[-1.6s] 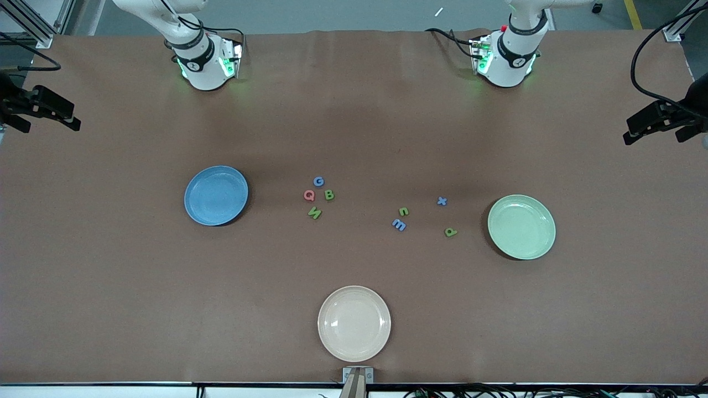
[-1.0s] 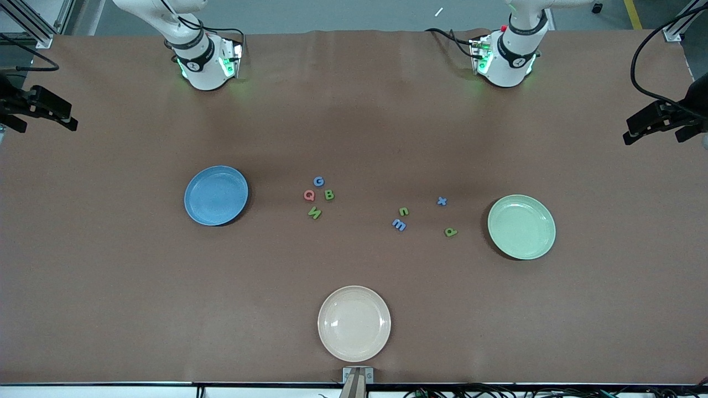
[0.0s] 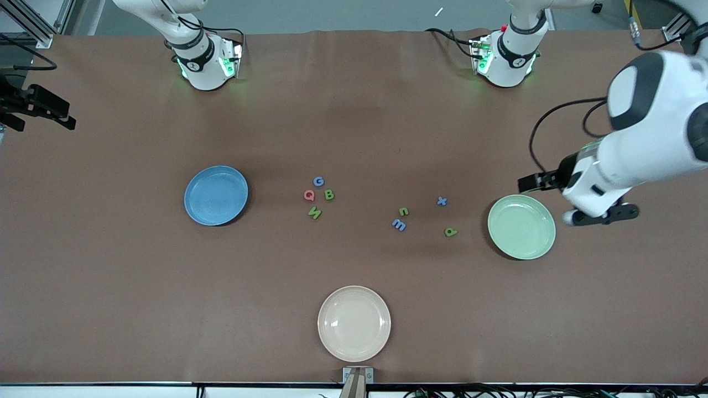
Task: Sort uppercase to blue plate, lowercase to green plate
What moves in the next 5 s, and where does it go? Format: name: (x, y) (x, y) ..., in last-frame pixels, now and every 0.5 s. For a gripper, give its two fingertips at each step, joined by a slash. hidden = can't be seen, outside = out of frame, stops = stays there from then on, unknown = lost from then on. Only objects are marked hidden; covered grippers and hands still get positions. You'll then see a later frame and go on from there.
green lowercase letter p: (450, 232) hidden hidden hidden hidden hidden hidden hidden hidden hidden (517, 209)
robot's left gripper: (520, 190)/(557, 185) (477, 225)/(507, 214) (454, 232)/(481, 220) (442, 236)/(466, 226) (441, 239)/(462, 230) (440, 237)/(458, 229) (442, 237)/(457, 230) (445, 236)/(454, 232) (458, 230)/(468, 225) (502, 216)/(513, 213) (516, 213)/(527, 211)
robot's right gripper: (27, 128)/(74, 126) (27, 131)/(74, 129) (52, 181)/(93, 181) (100, 202)/(133, 204) (146, 202)/(173, 205) (191, 198)/(216, 205) (257, 187)/(281, 197) (288, 197)/(308, 214) (300, 206)/(318, 224) (305, 205)/(322, 222) (310, 209)/(322, 220)

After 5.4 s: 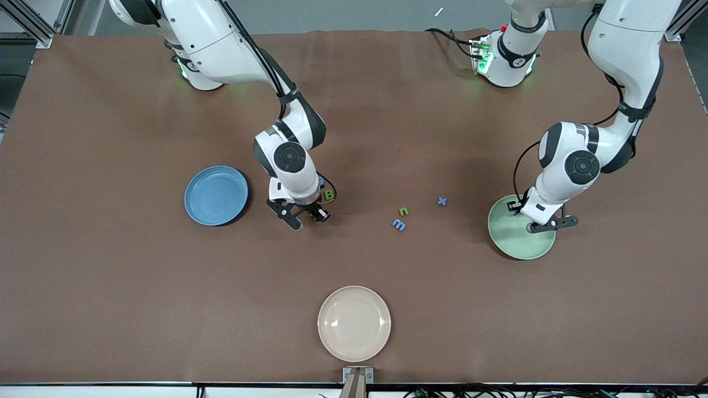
green uppercase letter N: (314, 212) hidden hidden hidden hidden hidden hidden (233, 191) stops
robot's left gripper: (515, 212)/(525, 210) (509, 214)/(528, 211) (472, 216)/(502, 216) (434, 201)/(462, 204) (433, 199)/(456, 202) (437, 201)/(448, 202) (438, 201)/(446, 202) (457, 201)/(465, 202) (508, 207)/(517, 208) (528, 217)/(537, 219) (526, 221)/(535, 223)
robot's right gripper: (313, 212)/(320, 218) (284, 214)/(292, 220) (240, 198)/(249, 203) (231, 190)/(239, 194) (226, 189)/(235, 195) (221, 182)/(245, 195) (261, 176)/(288, 188) (288, 189)/(313, 200) (295, 191)/(318, 204) (300, 188)/(323, 201) (300, 188)/(321, 201)

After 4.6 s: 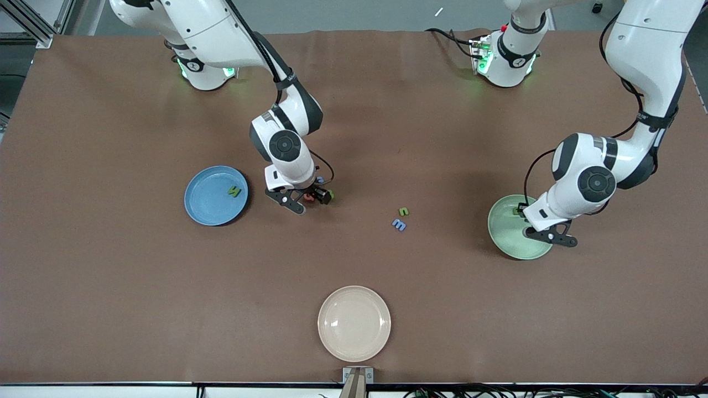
red uppercase letter Q: (309, 196) (309, 196) (309, 196) (309, 196) hidden hidden hidden hidden hidden hidden (221, 185)
robot's left gripper: (526, 219)/(535, 220) (527, 221)/(536, 223) (528, 221)/(540, 224) (506, 227)/(537, 233) (445, 225)/(475, 221) (407, 219)/(434, 211) (396, 215)/(422, 207) (394, 212)/(417, 205) (397, 211)/(414, 206) (399, 211)/(410, 208) (399, 212)/(407, 210)
robot's right gripper: (300, 188)/(323, 201) (300, 188)/(321, 201) (302, 191)/(321, 202) (307, 194)/(317, 200) (291, 197)/(301, 203) (239, 198)/(250, 203) (220, 187)/(231, 191) (215, 185)/(226, 189) (209, 181)/(229, 189) (224, 180)/(249, 192) (280, 176)/(306, 184)

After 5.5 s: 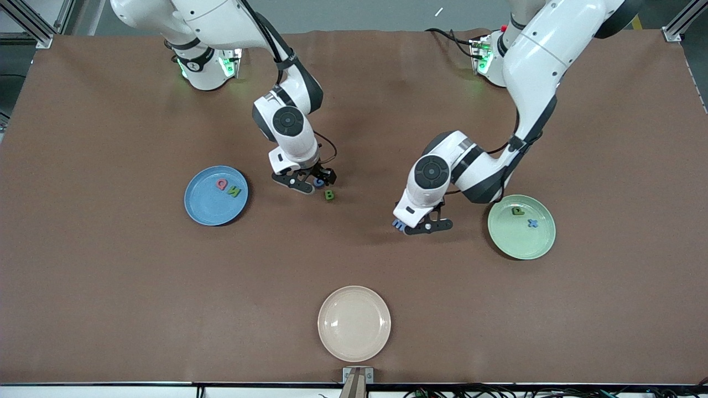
blue uppercase letter G: (319, 181) (319, 181) (319, 181) (319, 181) (319, 181) hidden hidden hidden hidden (217, 208) (217, 210)
robot's left gripper: (412, 212)/(420, 210) (454, 213)/(463, 213) (496, 215)/(505, 215) (500, 217)/(508, 218) (502, 219)/(510, 220) (501, 219)/(509, 219) (499, 220)/(523, 222) (481, 221)/(512, 224) (432, 228)/(458, 216) (412, 233)/(429, 210) (397, 231)/(414, 210)
robot's right gripper: (303, 174)/(327, 183) (309, 172)/(334, 181) (308, 174)/(331, 183) (312, 177)/(327, 183) (313, 179)/(322, 183) (277, 189)/(286, 193) (225, 198)/(235, 202) (210, 199)/(220, 202) (210, 201)/(220, 204) (211, 204)/(221, 207) (208, 199)/(235, 208)

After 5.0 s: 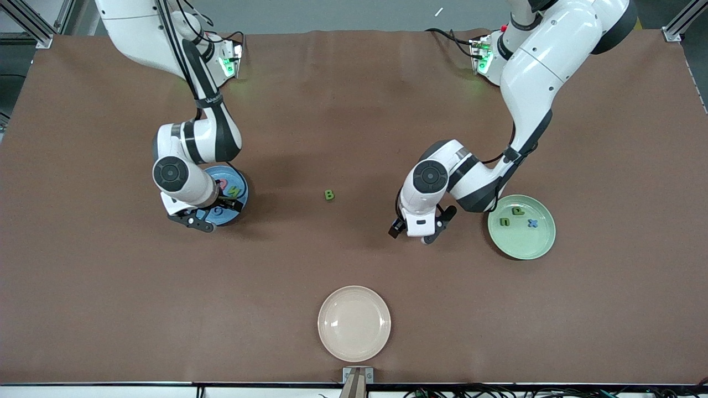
blue lowercase letter m: hidden hidden hidden hidden hidden hidden (499, 229) (507, 231) (514, 233) stops
robot's left gripper: (397, 231)/(415, 210) (394, 232)/(409, 214) (395, 231)/(407, 215) (396, 229)/(404, 220) (397, 228)/(402, 222) (421, 238)/(426, 231) (478, 235)/(484, 229) (508, 232)/(514, 227) (514, 237)/(520, 232) stops
robot's right gripper: (208, 199)/(235, 208) (275, 184)/(301, 197) (309, 181)/(328, 199) (324, 182)/(336, 204) (321, 184)/(331, 207) (325, 187)/(333, 205) (330, 191)/(334, 202) (322, 190)/(326, 199) (275, 189)/(282, 198) (221, 191)/(228, 198) (196, 194)/(204, 200)

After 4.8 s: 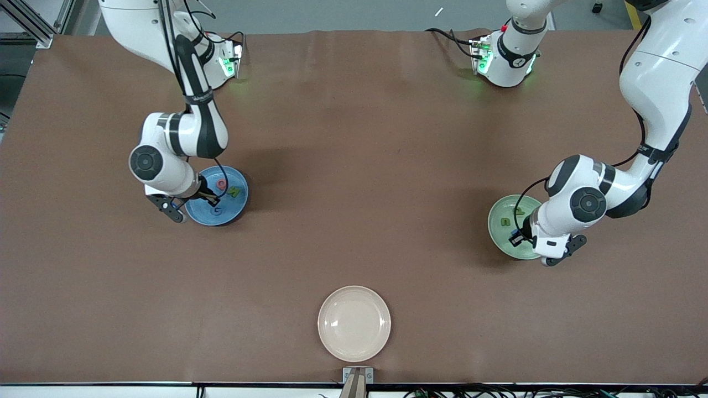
robot's left gripper: (515, 238)/(521, 233) (513, 240)/(526, 231) (514, 247)/(536, 230) (519, 250)/(541, 232) (506, 246)/(530, 231) (512, 245)/(541, 235) (531, 237)/(563, 230) (543, 233)/(575, 229) (557, 220)/(591, 216) (597, 176)/(639, 171) (622, 152)/(668, 150)
robot's right gripper: (208, 192)/(216, 198) (194, 194)/(202, 201) (205, 195)/(212, 201) (202, 193)/(214, 203) (192, 186)/(217, 200) (107, 195)/(142, 198) (61, 203)/(101, 204) (50, 209)/(93, 209) (66, 204)/(109, 205) (73, 201)/(113, 202) (44, 167)/(86, 165)

